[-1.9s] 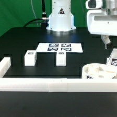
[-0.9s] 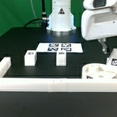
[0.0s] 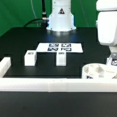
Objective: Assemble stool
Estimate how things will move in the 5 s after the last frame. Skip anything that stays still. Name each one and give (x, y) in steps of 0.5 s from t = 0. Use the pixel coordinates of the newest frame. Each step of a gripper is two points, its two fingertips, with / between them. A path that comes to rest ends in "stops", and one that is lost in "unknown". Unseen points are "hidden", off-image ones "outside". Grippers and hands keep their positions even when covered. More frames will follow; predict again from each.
white stool leg with tags: (114, 61) (113, 62) (113, 62) (112, 62) (111, 63) (110, 63) (109, 63) (108, 63) (108, 63) (108, 63) (109, 63)
gripper: (116, 56)/outside (116, 59)/(116, 52) (115, 58)/(116, 55) (113, 58)/outside (110, 58)/outside (107, 58)/outside (105, 57)/(116, 58) (105, 56)/(115, 58) (109, 56)/(113, 59) (110, 56)/(113, 60) (109, 48)/outside

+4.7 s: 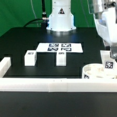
gripper: (109, 52)/(115, 56) (108, 49)/outside (105, 48)/outside (104, 49)/outside (105, 51)/outside (107, 54)/outside (108, 59)/(116, 52) (110, 62)/(110, 54) (108, 61)/(109, 56) (106, 61)/(110, 57) (104, 59)/(114, 58)

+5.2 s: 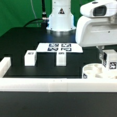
white stool leg with tags: (110, 62) (111, 63) (111, 63) (111, 63) (112, 64) stops
gripper: (105, 59)/(116, 58) (105, 58)/outside (107, 57)/outside (110, 57)/outside (113, 57)/outside (116, 58)/(116, 61) (114, 55)/(115, 60) (110, 48)/(115, 52) (109, 48)/(116, 52) (84, 46)/(90, 49) (81, 48)/(93, 51)

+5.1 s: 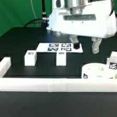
gripper: (79, 49)/(93, 52) (74, 50)/(94, 51) (67, 53)/(89, 54) (64, 55)/(86, 55) (51, 57)/(71, 57) (50, 57)/(70, 57) (48, 55)/(67, 55) (52, 55)/(71, 55) (52, 56)/(70, 57) (53, 59)/(70, 60) (57, 59)/(66, 59)

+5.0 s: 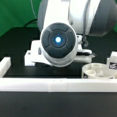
white stool leg with tags: hidden (65, 47) (65, 48) (71, 45) (73, 48) (77, 50) (81, 52) (85, 54) (88, 57) (91, 61) (92, 62)
gripper: (57, 59)/(66, 59) (60, 50)/(70, 50) (60, 49)/(70, 50) (66, 44)/(77, 44) (67, 49)/(78, 49) (73, 44)/(84, 44) (77, 47)/(89, 46) (85, 49)/(97, 49) (87, 53)/(99, 52) (87, 55)/(99, 55) (87, 59)/(98, 58)

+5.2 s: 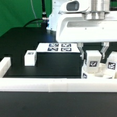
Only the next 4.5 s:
round white stool seat: (99, 73) (99, 73) (99, 73) (99, 73) (99, 73) (99, 73) (99, 73) (98, 71) stops
white stool leg with tags: (111, 64) (111, 64) (111, 64) (111, 64) (111, 64) (111, 64) (112, 64) (111, 58) (105, 55) (101, 54)
white stool leg with tags: (92, 63) (92, 63) (92, 63) (92, 63) (92, 63) (92, 63) (91, 63) (94, 62) (99, 61) (103, 61)
gripper: (87, 59)/(99, 58) (78, 56)/(101, 55) (78, 52)/(101, 51) (81, 52)/(104, 51) (78, 57)/(101, 56) (86, 57)/(98, 56) (86, 56)/(98, 57) (91, 55)/(101, 57) (99, 55)/(105, 58) (104, 55)/(106, 58)

